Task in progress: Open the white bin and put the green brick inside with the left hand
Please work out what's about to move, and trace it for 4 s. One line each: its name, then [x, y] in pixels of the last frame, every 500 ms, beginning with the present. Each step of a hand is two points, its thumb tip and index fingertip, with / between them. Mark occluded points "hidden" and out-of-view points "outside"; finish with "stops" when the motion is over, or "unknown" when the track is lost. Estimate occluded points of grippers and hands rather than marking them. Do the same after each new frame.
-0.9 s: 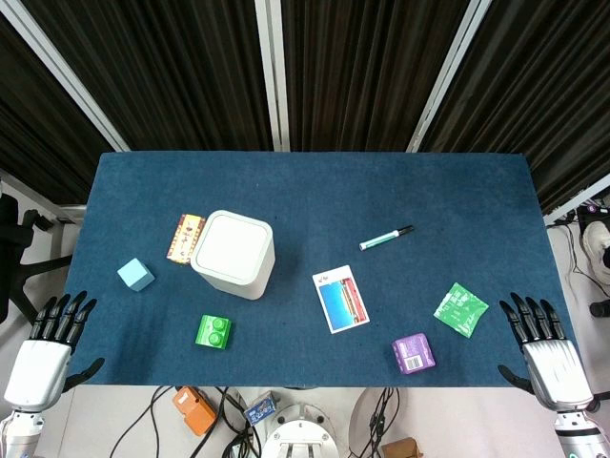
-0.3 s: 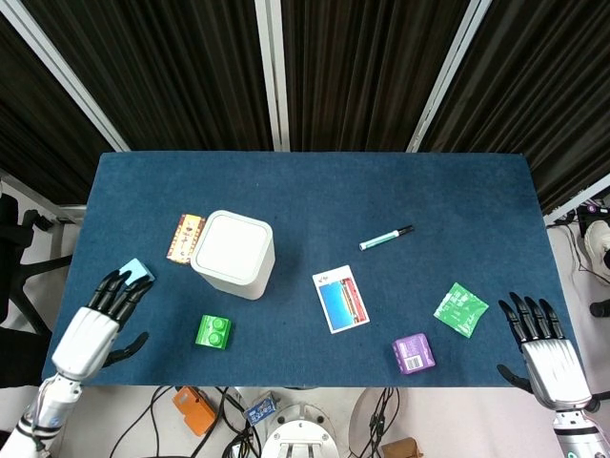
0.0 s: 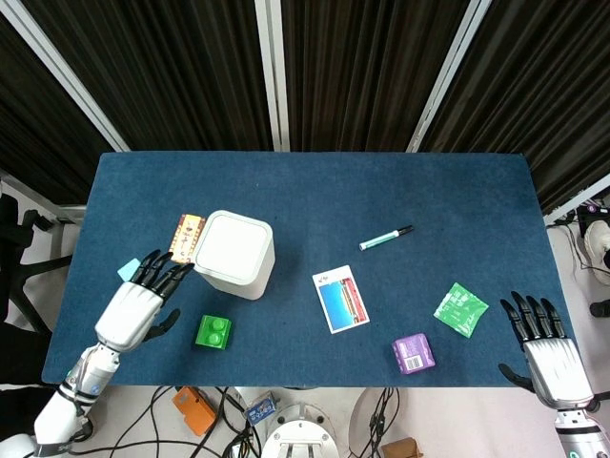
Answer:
green brick: [213, 331] [213, 331] [213, 331] [213, 331] [213, 331] [213, 335] [219, 330] [204, 281] [227, 246]
left robot hand: [178, 310]/[193, 264] [208, 297]/[222, 253] [214, 294]/[228, 249] [194, 336]/[204, 282] [200, 362]/[215, 305] [206, 358]/[214, 314] [214, 351]/[215, 312] [201, 303]/[194, 262] [225, 268]/[219, 228]

